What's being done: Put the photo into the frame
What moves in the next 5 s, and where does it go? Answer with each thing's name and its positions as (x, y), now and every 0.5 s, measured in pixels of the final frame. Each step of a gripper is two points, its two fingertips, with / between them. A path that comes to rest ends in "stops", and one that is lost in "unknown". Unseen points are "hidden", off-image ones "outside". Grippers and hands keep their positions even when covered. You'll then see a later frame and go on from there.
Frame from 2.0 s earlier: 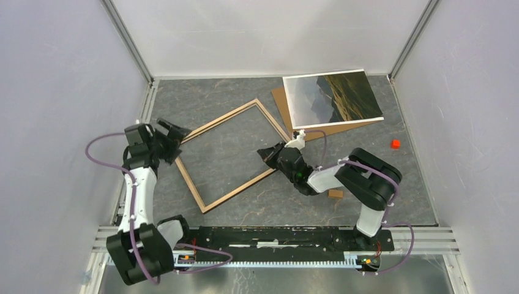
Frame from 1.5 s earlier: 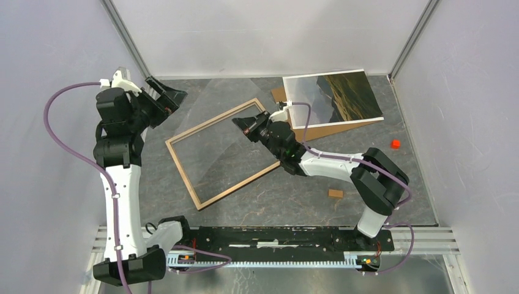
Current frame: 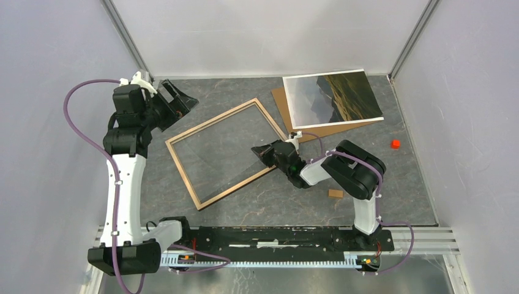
robot's left gripper: (180, 114)/(197, 101) (182, 114)/(200, 101) (184, 115)/(202, 102) (183, 115)/(202, 102) (187, 115)/(205, 103) (187, 115)/(205, 103) (187, 115)/(205, 103) (187, 115)/(206, 103) (188, 115)/(206, 103) (185, 124)/(205, 114) (201, 147)/(219, 138)
robot's right gripper: (253, 148)/(253, 148) (253, 146)/(253, 146) (254, 145)/(254, 145) (255, 147)/(255, 147) (255, 150)/(255, 150) (255, 151)/(255, 151) (254, 152)/(254, 152) (254, 152)/(254, 152) (250, 148)/(256, 157) (256, 159)/(271, 168) (293, 152)/(314, 147)

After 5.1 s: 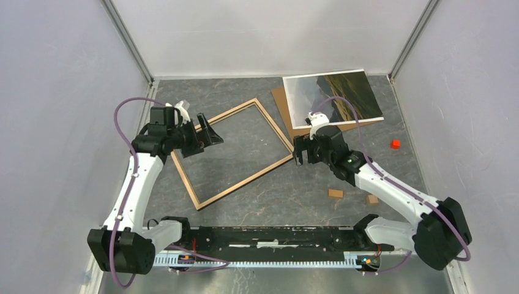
landscape photo: (332, 99) (332, 99) (332, 99) (332, 99) (332, 99) (332, 99) (332, 99) (332, 99) (331, 98) (341, 102) (336, 87)
robot's left gripper: (204, 149)/(222, 140) (228, 155)/(245, 150) (280, 140)/(298, 136) (311, 127)/(328, 123) (312, 123)/(328, 116) (304, 121)/(318, 110) (303, 121)/(317, 109) (303, 121)/(316, 109) (303, 121)/(317, 110) (298, 124)/(314, 114) (225, 116)/(245, 113)
robot's right gripper: (294, 153)/(315, 147) (304, 138)/(323, 136) (336, 119)/(354, 123) (378, 105)/(394, 117) (377, 105)/(392, 116) (376, 107)/(391, 118) (371, 104)/(382, 115) (368, 105)/(378, 116) (364, 101)/(369, 111) (372, 110)/(372, 110) (353, 65)/(353, 65)

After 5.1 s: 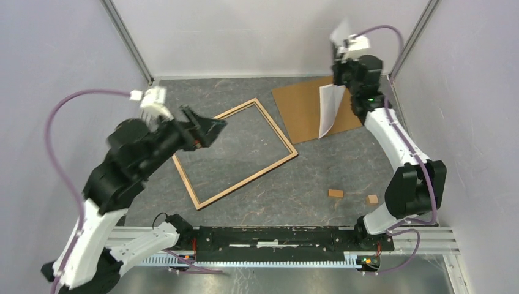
landscape photo: (335, 84) (284, 128) (257, 147) (247, 149) (238, 151) (233, 151) stops
robot's left gripper: (207, 123)/(227, 119) (165, 129)/(184, 123) (167, 130)/(187, 123) (168, 130)/(188, 123) (169, 128)/(189, 121) (169, 128)/(190, 121) (169, 128)/(190, 121) (169, 128)/(190, 121) (169, 129)/(190, 122) (180, 131)/(202, 125) (246, 132)/(267, 126)
robot's right gripper: (332, 67)/(332, 67) (242, 148)/(242, 148) (235, 171)/(235, 171) (219, 176)/(219, 176) (215, 174)/(215, 174) (217, 170)/(217, 170) (214, 171)/(214, 171) (212, 174)/(212, 173) (216, 182)/(216, 160) (238, 179)/(246, 154) (310, 122)/(330, 117)

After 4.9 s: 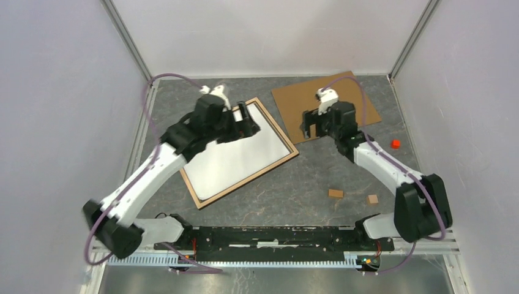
brown backing board: (325, 106) (325, 106) (325, 106) (325, 106) (328, 106) (332, 112) (321, 120) (309, 121) (302, 127) (298, 127) (297, 126)
robot's left gripper: (237, 133)/(258, 128) (282, 117)/(300, 110) (281, 119)/(298, 111) (281, 122)/(297, 111) (288, 120)/(303, 109) (293, 123)/(308, 111) (282, 130)/(294, 118) (289, 128)/(294, 121) (278, 133)/(284, 126) (273, 130)/(279, 124) (274, 130)/(279, 123)
robot's right gripper: (301, 126)/(321, 119) (348, 93)/(366, 97) (357, 96)/(374, 100) (358, 100)/(376, 104) (358, 100)/(376, 104) (362, 104)/(378, 108) (353, 120)/(369, 125) (340, 130)/(355, 134) (325, 120)/(348, 116) (292, 176)/(301, 153) (306, 159)/(314, 145)

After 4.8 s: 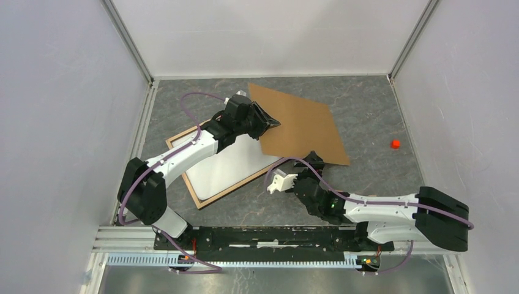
brown backing board: (298, 127) (297, 125) (297, 124) (301, 100) (280, 99) (254, 147) (250, 148) (244, 148) (237, 147) (233, 147) (231, 147)
robot's left gripper: (274, 130)/(280, 123) (273, 129)/(279, 123) (261, 130)/(277, 117) (204, 118)/(225, 111) (161, 123)/(183, 118) (150, 133)/(171, 131) (169, 133)/(191, 135) (166, 138)/(187, 142) (163, 140)/(184, 145) (160, 142)/(182, 148) (159, 142)/(180, 149)
robot's right gripper: (305, 168)/(311, 151) (309, 153)/(315, 146) (313, 146)/(313, 146) (317, 130)/(317, 130) (299, 106)/(299, 106) (272, 149)/(272, 149) (271, 154)/(271, 154) (263, 156)/(263, 156) (253, 158)/(253, 158) (247, 158)/(247, 158) (247, 160)/(247, 160)

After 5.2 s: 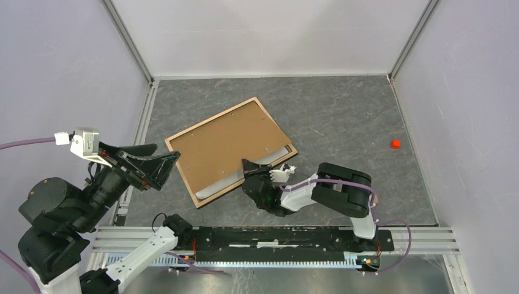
robot's left gripper: (159, 143)/(180, 149) (159, 144)/(180, 150) (157, 147)/(178, 153) (170, 154)/(190, 155) (196, 174)/(218, 171) (190, 168)/(212, 159) (193, 170)/(215, 161) (197, 171)/(218, 163) (201, 175)/(222, 167) stops
robot's right gripper: (244, 159)/(244, 159) (241, 153)/(246, 167) (237, 157)/(248, 171) (239, 172)/(254, 182) (244, 178)/(262, 168) (242, 185)/(252, 178) (241, 183)/(247, 178) (239, 178)/(245, 174) (237, 174)/(250, 165) (264, 150)/(283, 141) (279, 155)/(297, 160)

